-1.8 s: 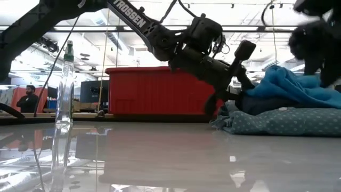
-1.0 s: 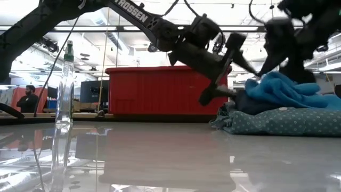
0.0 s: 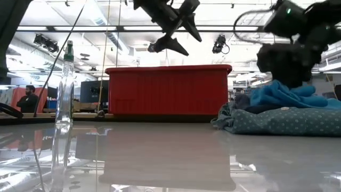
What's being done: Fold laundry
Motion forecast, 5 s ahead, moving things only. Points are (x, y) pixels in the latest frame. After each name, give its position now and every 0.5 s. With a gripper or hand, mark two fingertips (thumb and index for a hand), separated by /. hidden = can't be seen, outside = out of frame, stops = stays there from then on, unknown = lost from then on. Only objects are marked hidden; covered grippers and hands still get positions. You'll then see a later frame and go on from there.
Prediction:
clear spray bottle: (66, 85) (66, 85) (66, 85) (67, 85) (71, 86) (75, 87) (76, 87) (76, 87) (76, 87) hidden (76, 87)
navy floral patterned shirt: hidden hidden hidden hidden hidden hidden hidden (162, 57) (154, 49) (103, 87) (103, 116)
human hand: outside outside outside (75, 9)/(85, 5) (73, 21)/(70, 16) (72, 33)/(55, 27) outside outside outside outside outside
robot's left gripper: (188, 54)/(200, 41) (173, 57)/(183, 48) (163, 62)/(169, 55) (173, 72)/(179, 68) (171, 87)/(176, 85) (174, 93)/(175, 93) (169, 48)/(169, 48) (159, 10)/(159, 10) outside (98, 3)/(98, 3) (7, 25)/(6, 22)
robot's right gripper: (268, 104)/(272, 110) (272, 112)/(277, 116) (242, 58)/(249, 66) (229, 59)/(236, 67) (222, 56)/(229, 63) (223, 56)/(230, 62) (223, 56)/(229, 61) (220, 52)/(224, 57) (218, 45)/(218, 45) (218, 38)/(219, 38) (219, 40)/(220, 42)

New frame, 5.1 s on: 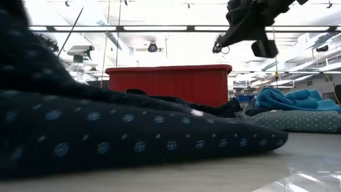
navy floral patterned shirt: (107, 122) (117, 133) (120, 134) (133, 136) (133, 136) (133, 136) (133, 136) (153, 125) (154, 94) (175, 75) (179, 70)
robot's left gripper: outside outside (73, 62)/(77, 49) (29, 121)/(38, 111) (121, 79)/(125, 71) (132, 86)/(132, 85) (143, 108)/(139, 107) (142, 88)/(142, 88) outside outside outside
robot's right gripper: (221, 45)/(221, 46) (246, 103)/(246, 104) (239, 135)/(240, 136) outside (242, 56)/(242, 65) (234, 101)/(231, 103) (233, 109)/(233, 113) (241, 88)/(242, 88) outside outside outside

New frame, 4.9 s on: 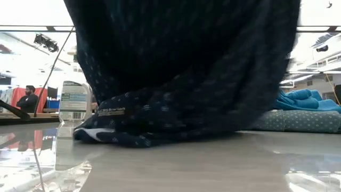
navy floral patterned shirt: (181, 64) (172, 95) (163, 125) (163, 127) (163, 128) (160, 111) (168, 98) (170, 96) stops
robot's left gripper: outside outside (90, 46)/(91, 46) (91, 52)/(92, 51) (86, 60)/(86, 60) (41, 52)/(41, 52) (21, 15)/(21, 15) (75, 69)/(76, 69) (19, 65)/(19, 65) outside outside
robot's right gripper: outside (226, 0)/(226, 0) (203, 70)/(205, 71) (195, 61)/(198, 70) (163, 108)/(166, 112) outside outside (193, 97)/(194, 98) (140, 107)/(140, 107) (148, 87)/(148, 87) (148, 127)/(148, 127)

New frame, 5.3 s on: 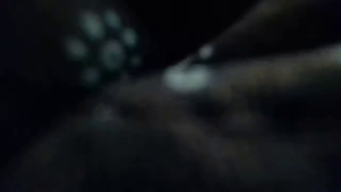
navy floral patterned shirt: (170, 96) (170, 96) (170, 96) (170, 96) (170, 96) (170, 96) (168, 118) (168, 124) (167, 127) (163, 141) (163, 137)
robot's left gripper: outside/(5, 22) (119, 69)/(128, 62) (130, 115)/(137, 113) (104, 127)/(109, 128) (87, 126)/(92, 128) (100, 128)/(105, 128) (110, 122)/(116, 123) (112, 100)/(117, 98) (63, 116)/(57, 110) outside outside
robot's right gripper: (109, 106)/(109, 106) (194, 91)/(194, 91) (276, 98)/(276, 98) (299, 130)/(299, 130) (272, 99)/(272, 99) (284, 122)/(284, 122) (289, 106)/(289, 106) (309, 90)/(309, 90) outside outside outside

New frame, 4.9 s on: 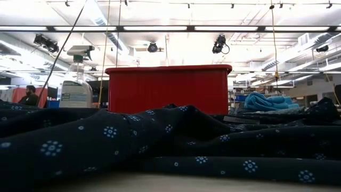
navy floral patterned shirt: (163, 141) (166, 121) (169, 100) (168, 96) (168, 127) (168, 127) (168, 130) (168, 133) stops
robot's left gripper: outside outside outside (21, 3)/(20, 3) (67, 97)/(67, 96) (35, 76)/(23, 59) outside (43, 74)/(36, 65) (156, 96)/(164, 88) (155, 126)/(158, 124) (132, 105)/(133, 105)
robot's right gripper: outside outside outside outside outside outside outside outside (287, 73)/(288, 78) (263, 81)/(266, 85) (327, 103)/(331, 106)

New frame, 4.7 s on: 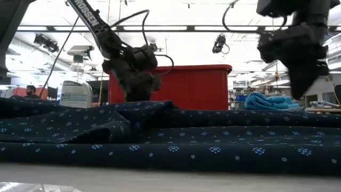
navy floral patterned shirt: (168, 136) (167, 132) (166, 131) (166, 131) (166, 127) (165, 124) (165, 124) (166, 126) (170, 132) (168, 131) (165, 131)
robot's left gripper: (153, 124)/(154, 123) (125, 99)/(125, 99) (121, 100)/(121, 100) (121, 100)/(121, 100) (118, 101)/(118, 101) (117, 101)/(117, 101) (116, 102)/(116, 102) (114, 103)/(114, 103) (87, 104)/(87, 104) (92, 104)/(92, 104) (83, 115)/(83, 115)
robot's right gripper: (292, 96)/(296, 99) (333, 106)/(336, 108) outside (315, 117)/(315, 117) (321, 101)/(321, 101) (299, 122)/(300, 122) (306, 113)/(306, 113) outside outside (321, 90)/(331, 92) (292, 115)/(307, 114)

